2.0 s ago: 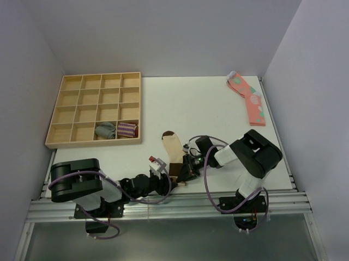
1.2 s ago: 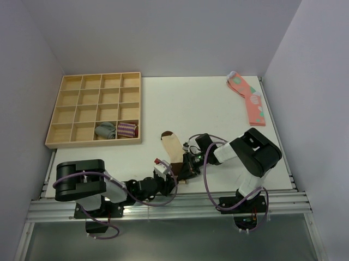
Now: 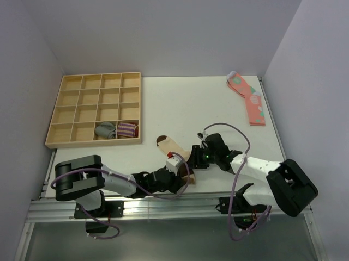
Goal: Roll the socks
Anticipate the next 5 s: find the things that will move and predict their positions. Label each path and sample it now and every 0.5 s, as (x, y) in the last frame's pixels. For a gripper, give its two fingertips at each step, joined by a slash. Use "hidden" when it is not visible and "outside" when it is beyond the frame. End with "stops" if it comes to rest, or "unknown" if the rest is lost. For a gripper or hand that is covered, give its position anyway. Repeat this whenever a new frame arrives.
robot's left gripper: (184, 182)/(185, 183) (183, 181)/(183, 181) (181, 181)/(181, 181) (179, 180)/(179, 180) (178, 180)/(179, 180) (174, 178)/(175, 178) (167, 170)/(171, 171) (167, 169)/(171, 172) (171, 171)/(175, 174) (175, 177)/(179, 181) (176, 178)/(180, 182)
robot's right gripper: (184, 166)/(189, 166) (190, 165)/(193, 164) (181, 173)/(185, 172) (181, 176)/(185, 175) (182, 180)/(186, 179) (182, 178)/(183, 178) (179, 176)/(180, 176) (179, 177)/(180, 177) (182, 179)/(182, 179) stops

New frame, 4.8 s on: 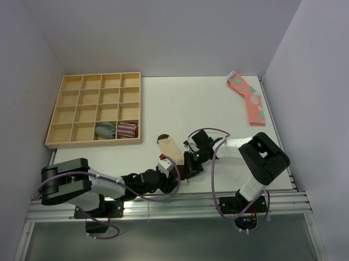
robot's left gripper: (176, 178)/(180, 182) (179, 180)/(179, 180) (181, 180)/(181, 180) (179, 178)/(179, 178) (175, 176)/(175, 176) (174, 177)/(174, 177) (174, 177)/(174, 177) (172, 176)/(173, 176) (167, 166)/(170, 167) (169, 171)/(172, 173) (172, 172)/(176, 175)
robot's right gripper: (182, 179)/(182, 179) (182, 179)/(182, 179) (184, 171)/(189, 171) (187, 166)/(191, 165) (178, 171)/(182, 170) (177, 175)/(181, 173) (178, 175)/(180, 174) stops

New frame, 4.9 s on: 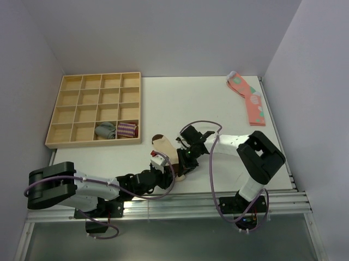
robot's left gripper: (172, 172)/(176, 174) (173, 173)/(177, 176) (174, 175)/(178, 178) (176, 176)/(180, 179) (179, 178)/(180, 178) (181, 178)/(181, 178) (178, 178)/(179, 178) (177, 178)/(177, 178) (176, 179)/(177, 179) (176, 179)/(177, 178) (171, 175)/(175, 175)
robot's right gripper: (179, 176)/(180, 176) (179, 176)/(180, 176) (179, 176)/(180, 176) (180, 176)/(181, 176) (181, 176)/(182, 176) (182, 172)/(186, 171) (184, 165)/(187, 164) (179, 173)/(182, 171) (179, 176)/(183, 174) stops

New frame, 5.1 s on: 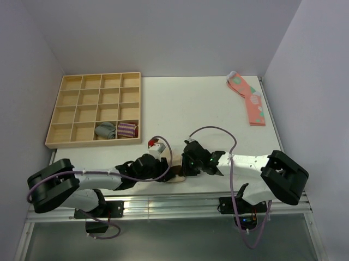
robot's left gripper: (171, 174)/(175, 175) (170, 176)/(174, 178) (173, 174)/(178, 178) (176, 177)/(178, 179) (179, 178)/(180, 179) (176, 178)/(176, 179) (174, 179)/(175, 179) (173, 180)/(174, 180) (172, 180)/(173, 180) (171, 179)/(172, 179) (167, 176)/(169, 175)
robot's right gripper: (181, 174)/(181, 174) (182, 174)/(182, 174) (182, 174)/(182, 174) (182, 174)/(182, 174) (183, 174)/(185, 174) (184, 167)/(189, 167) (181, 167)/(186, 165) (176, 175)/(180, 172) (175, 179)/(180, 176) (175, 180)/(179, 177) (176, 178)/(177, 177)

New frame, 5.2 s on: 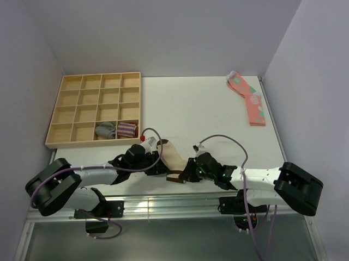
robot's left gripper: (166, 171)/(169, 170) (167, 169)/(172, 171) (171, 171)/(175, 174) (172, 176)/(176, 179) (176, 177)/(176, 177) (177, 179)/(177, 179) (175, 179)/(175, 179) stops
robot's right gripper: (180, 176)/(181, 176) (179, 176)/(180, 176) (180, 176)/(180, 176) (180, 177)/(180, 177) (181, 177)/(181, 177) (186, 172)/(192, 172) (182, 171)/(187, 169) (177, 174)/(182, 171) (175, 179)/(180, 176) (178, 181)/(184, 179) (178, 183)/(184, 181)

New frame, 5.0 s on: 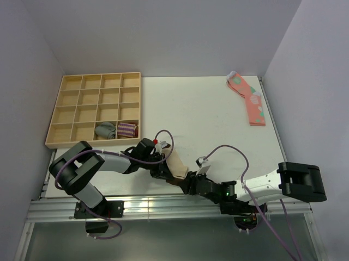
robot's left gripper: (173, 179)/(173, 179) (174, 179)/(174, 179) (174, 179)/(174, 179) (174, 179)/(174, 179) (174, 179)/(174, 179) (173, 178)/(174, 178) (168, 167)/(172, 166) (166, 172)/(170, 173) (169, 174)/(173, 177) (170, 175)/(175, 178) (174, 175)/(179, 178)
robot's right gripper: (178, 183)/(184, 181) (182, 182)/(188, 180) (181, 180)/(188, 176) (179, 177)/(187, 173) (176, 179)/(183, 175) (179, 179)/(181, 178) (183, 176)/(184, 176) (177, 178)/(178, 179) (182, 178)/(184, 179) stops

